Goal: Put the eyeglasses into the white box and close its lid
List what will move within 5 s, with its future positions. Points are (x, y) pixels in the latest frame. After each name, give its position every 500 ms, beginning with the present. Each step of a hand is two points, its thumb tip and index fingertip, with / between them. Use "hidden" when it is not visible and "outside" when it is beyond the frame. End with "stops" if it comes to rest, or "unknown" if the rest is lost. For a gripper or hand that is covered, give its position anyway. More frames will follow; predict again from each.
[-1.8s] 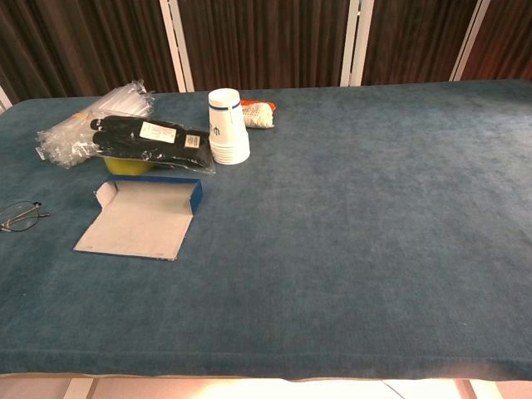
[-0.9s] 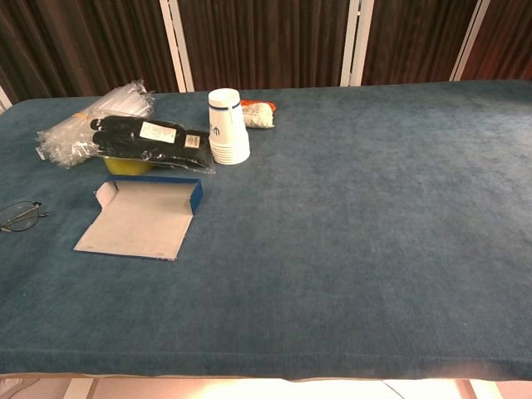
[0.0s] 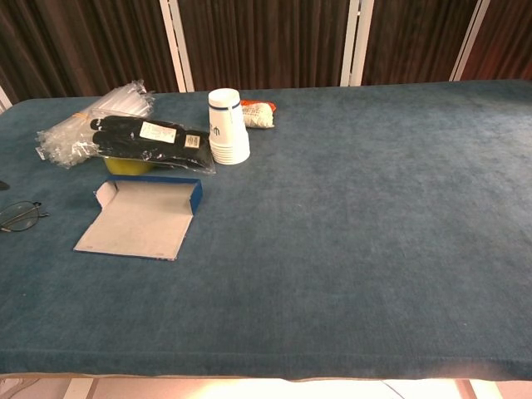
wire-frame eyeglasses: (8, 220) (4, 230) (2, 236) (2, 236) (4, 236) (10, 223) (53, 199) (116, 186) (132, 190) (134, 196) (147, 198)
five-fingered robot hand: outside outside (0, 233)/(18, 211) outside (0, 231)/(4, 226) (7, 219)/(11, 214) (52, 194)/(55, 190) (114, 182)/(117, 178) (132, 186)/(134, 181) (132, 191)/(134, 188) (138, 193)/(139, 190)

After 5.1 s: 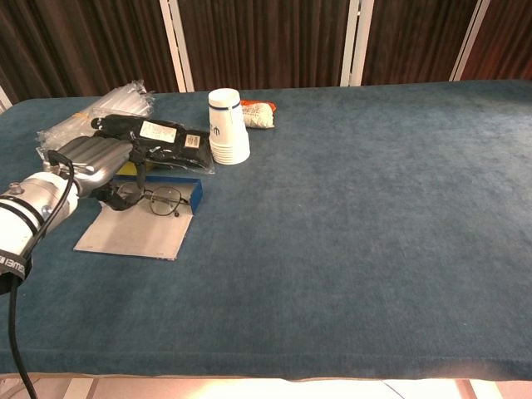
wire-frame eyeglasses: (150, 199) (150, 199) (150, 199) (150, 199) (150, 199) (152, 198) (162, 196) (170, 190) (173, 186) (172, 191) (172, 198)
blue box with white interior: (142, 214) (142, 214) (142, 214) (142, 214) (141, 214) (143, 213) (153, 211) (163, 202) (168, 192) (167, 194) (167, 198)
five-fingered robot hand: (140, 194)/(141, 190) (140, 194)/(145, 150) (86, 254)/(121, 209) (96, 263)/(128, 221) (98, 264)/(125, 229) (105, 260)/(129, 229) (122, 250)/(137, 229) (140, 235)/(149, 219) (151, 217)/(153, 208) (150, 209)/(149, 204) (150, 202)/(149, 197)

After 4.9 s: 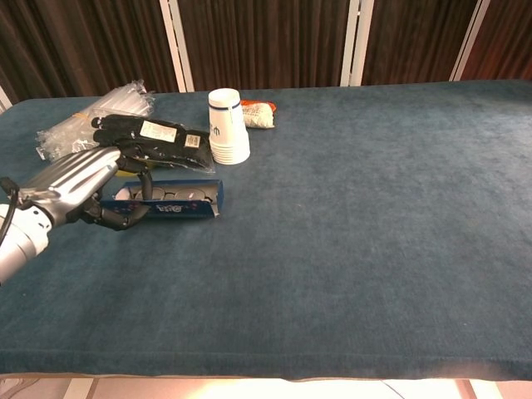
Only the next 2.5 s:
blue box with white interior: (165, 199) (171, 196) (175, 192) stops
five-fingered robot hand: (149, 205)/(147, 201) (156, 188)/(154, 182) (161, 176)/(163, 172) (164, 171)/(172, 148) (119, 177)/(132, 112) (47, 193)/(67, 113)

